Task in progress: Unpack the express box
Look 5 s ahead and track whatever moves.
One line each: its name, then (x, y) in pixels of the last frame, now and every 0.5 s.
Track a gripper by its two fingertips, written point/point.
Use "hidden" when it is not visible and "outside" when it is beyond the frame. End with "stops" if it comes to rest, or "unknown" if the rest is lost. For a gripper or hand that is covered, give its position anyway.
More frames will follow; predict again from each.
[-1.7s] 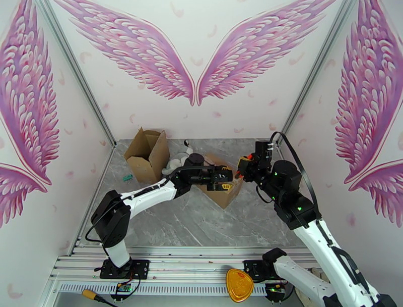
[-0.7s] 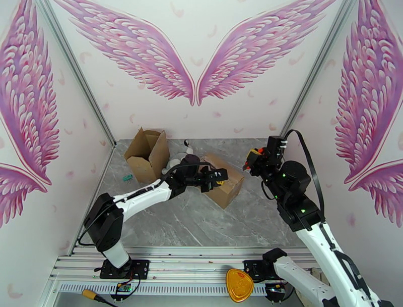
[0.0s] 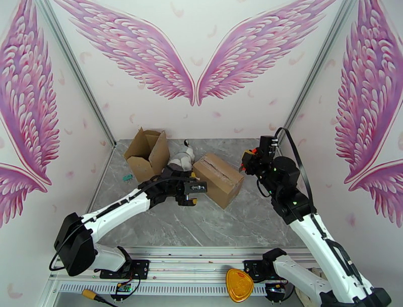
taped cardboard box: (218, 180) (218, 180) (218, 180) (218, 180) (218, 180) (217, 179) (210, 181) stops
red utility knife: (247, 160) (245, 163) (246, 169) (249, 176) (252, 182) (249, 176) (245, 172) (248, 172) stops
left gripper: (196, 184)/(196, 202) (194, 178)/(200, 198) (193, 172)/(202, 189) (193, 165)/(204, 178) (193, 159)/(205, 167) (190, 167)/(202, 175) (186, 172)/(198, 183) (198, 169)/(204, 186) (209, 167)/(210, 189) (213, 167)/(213, 191) (215, 167)/(214, 191)
right gripper: (245, 159)/(249, 162) (242, 161)/(246, 165) (243, 167)/(247, 170) (246, 174)/(250, 177) (249, 180)/(253, 183) (246, 175)/(250, 178) (243, 170)/(246, 174) (246, 170)/(248, 174) stops

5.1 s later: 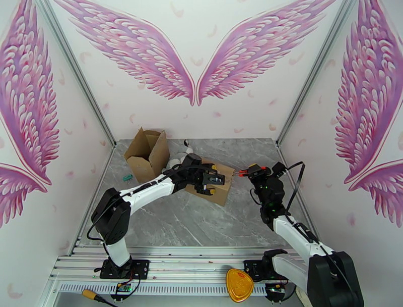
taped cardboard box: (210, 181) (210, 180) (212, 179) (215, 178) (216, 177) (218, 175) (222, 174) (224, 174) stops
red utility knife: (250, 171) (251, 174) (249, 175) (248, 177) (247, 178) (245, 178) (243, 179) (246, 180) (253, 183) (259, 184) (259, 182)
left gripper: (215, 167)/(215, 191) (217, 169)/(216, 192) (216, 168)/(215, 191) (215, 168)/(215, 191) (215, 168)/(214, 190) (214, 166)/(213, 187) (215, 163)/(214, 185) (218, 164)/(217, 186) (220, 166)/(220, 188) (222, 167)/(222, 189) (223, 167)/(223, 189)
right gripper: (248, 169)/(249, 174) (249, 172)/(250, 176) (249, 173)/(250, 177) (249, 174)/(251, 178) (249, 174)/(251, 179) (247, 174)/(249, 179) (245, 175)/(248, 180) (249, 176)/(251, 181) (256, 179)/(257, 184) (262, 182)/(262, 187) (262, 180)/(262, 185)

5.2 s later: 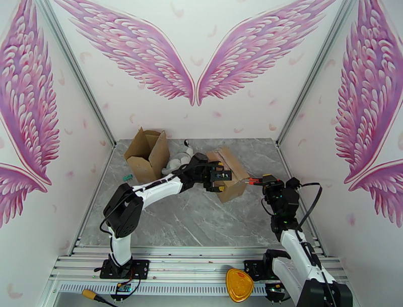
red utility knife: (259, 182) (256, 181) (254, 180) (251, 179) (249, 177) (247, 176) (245, 176) stops
left gripper: (223, 167)/(224, 189) (223, 167)/(224, 189) (224, 167)/(225, 189) (224, 166)/(225, 188) (222, 165)/(223, 188) (218, 164)/(220, 188) (214, 161)/(217, 185) stops
right gripper: (262, 179)/(262, 184) (260, 178)/(260, 183) (257, 178)/(257, 183) (254, 177)/(255, 182) (251, 174)/(252, 179) (249, 173)/(251, 177) (248, 172)/(250, 177) stops

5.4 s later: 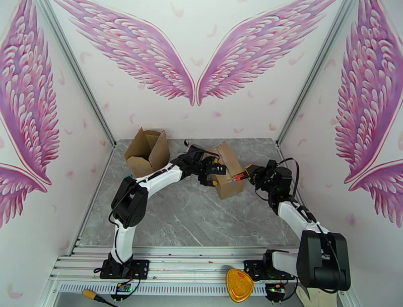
taped cardboard box: (225, 171) (225, 171) (225, 171) (225, 171) (223, 167) (218, 165) (208, 167) (208, 167) (209, 169) stops
red utility knife: (242, 176) (242, 175) (242, 174) (243, 172) (240, 168) (236, 163) (229, 162) (229, 162) (232, 169) (236, 175) (229, 186)
left gripper: (217, 161)/(217, 184) (217, 161)/(218, 184) (218, 161)/(218, 184) (219, 160)/(219, 183) (219, 161)/(218, 182) (220, 160)/(219, 180) (223, 153)/(224, 175) (206, 156)/(217, 166) (206, 157)/(217, 164) stops
right gripper: (245, 172)/(247, 176) (244, 171)/(247, 175) (244, 170)/(247, 174) (244, 168)/(247, 172) (241, 163)/(244, 168) (236, 160)/(239, 163) (228, 159)/(232, 162) (228, 159)/(232, 162) (233, 166)/(235, 170) (238, 172)/(239, 177) (232, 182)/(233, 187)

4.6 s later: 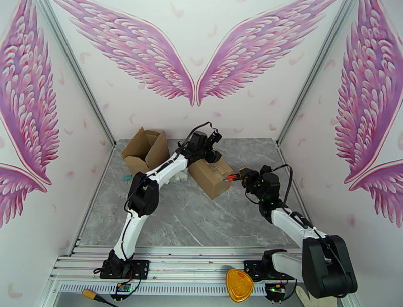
red utility knife: (237, 176) (227, 188) (233, 192) (229, 192) (226, 183) (233, 174) (244, 176) (241, 186) (235, 185) (234, 174) (230, 164)
left gripper: (205, 155)/(217, 162) (204, 155)/(215, 162) (201, 153)/(213, 160) (189, 147)/(201, 151) (183, 149)/(194, 153) (182, 154)/(192, 157) (182, 152)/(193, 155) (186, 149)/(197, 152) (189, 152)/(200, 156) (191, 161)/(200, 166) (194, 171)/(203, 176)
right gripper: (239, 174)/(240, 178) (230, 184)/(232, 189) (234, 188)/(237, 192) (229, 187)/(232, 190) (225, 178)/(229, 180) (231, 169)/(235, 171) (242, 171)/(246, 172) (240, 181)/(243, 182) (233, 181)/(237, 182) (232, 170)/(236, 170) (228, 161)/(232, 161)

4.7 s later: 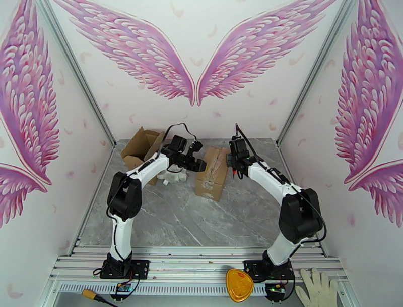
red utility knife: (234, 169) (228, 160) (222, 155) (237, 160) (240, 169) (236, 178) (232, 184) (237, 178) (242, 174) (247, 171) (248, 166)
left gripper: (192, 166)/(201, 171) (196, 174)/(204, 179) (195, 180)/(204, 187) (189, 167)/(199, 176) (189, 157)/(198, 168) (190, 154)/(198, 167) (190, 153)/(197, 167) (189, 159)/(196, 175) (198, 160)/(202, 181) (208, 157)/(210, 181) (212, 159)/(212, 182)
right gripper: (232, 166)/(236, 166) (226, 159)/(230, 159) (220, 155)/(224, 155) (235, 157)/(238, 158) (238, 166)/(242, 166) (234, 174)/(238, 175) (231, 180)/(235, 181) (236, 174)/(239, 176) (242, 171)/(245, 174) (245, 169)/(248, 173) (247, 164)/(248, 168)

